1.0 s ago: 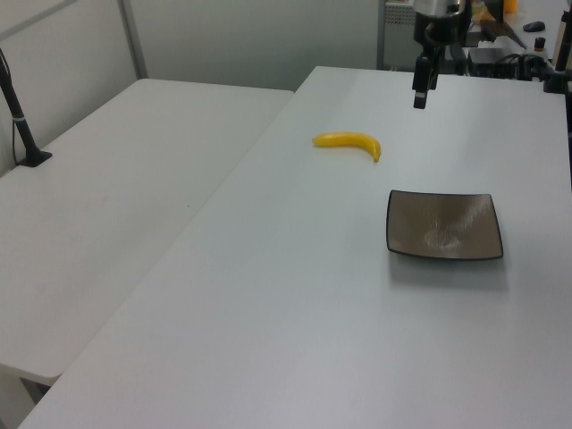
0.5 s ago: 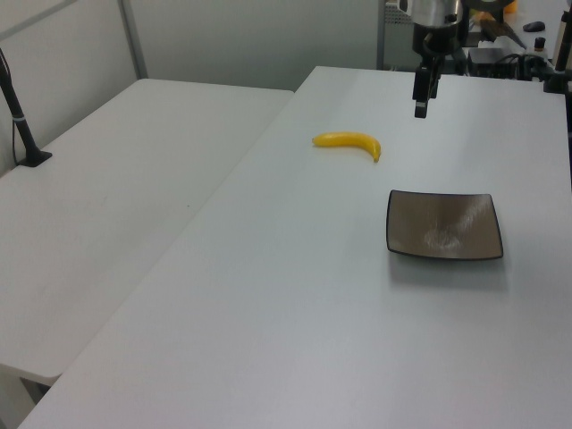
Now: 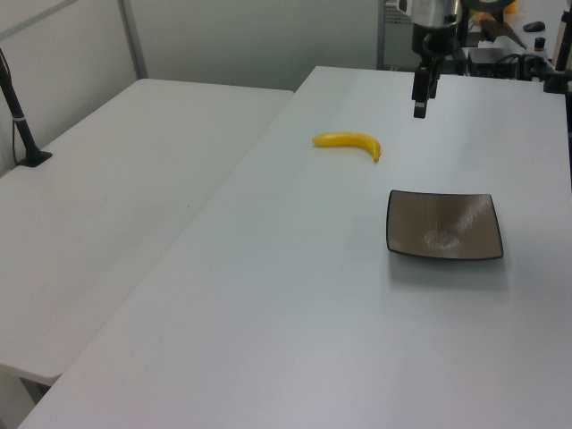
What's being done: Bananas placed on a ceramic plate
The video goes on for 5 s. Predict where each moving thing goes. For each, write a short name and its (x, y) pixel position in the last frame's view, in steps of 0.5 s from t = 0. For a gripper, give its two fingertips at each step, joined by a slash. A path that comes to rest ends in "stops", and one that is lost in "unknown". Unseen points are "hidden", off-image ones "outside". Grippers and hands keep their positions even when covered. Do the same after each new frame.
yellow banana: (351, 142) (351, 142) (351, 142) (351, 142) (351, 142) (351, 142) (349, 139) (346, 128) (351, 114) (369, 120) (400, 134)
gripper: (429, 99)/(419, 117) (418, 97)/(409, 116) (408, 94)/(400, 112) (390, 102)/(377, 119) (375, 114)/(360, 130) (370, 128)/(355, 144) (361, 140)/(356, 145) (353, 126)/(348, 131) (361, 114)/(356, 119) (382, 115)/(378, 120) (412, 133)/(409, 140)

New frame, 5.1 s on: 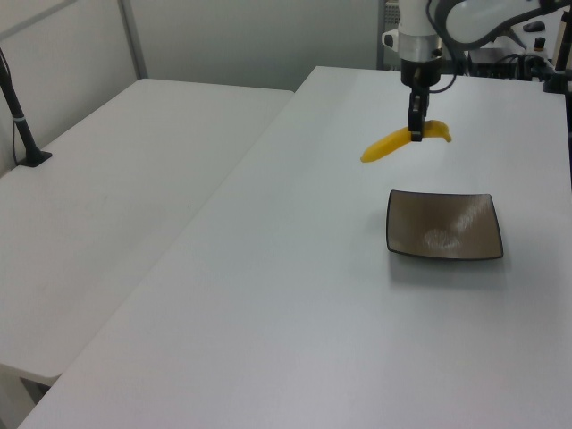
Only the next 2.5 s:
yellow banana: (407, 138) (440, 175) (456, 226) (446, 222) (454, 228) (456, 229)
gripper: (418, 135)/(416, 142) (446, 157)/(446, 165) (446, 147)/(447, 169) (420, 129)/(417, 151) (400, 126)/(393, 146) (419, 112)/(412, 131)

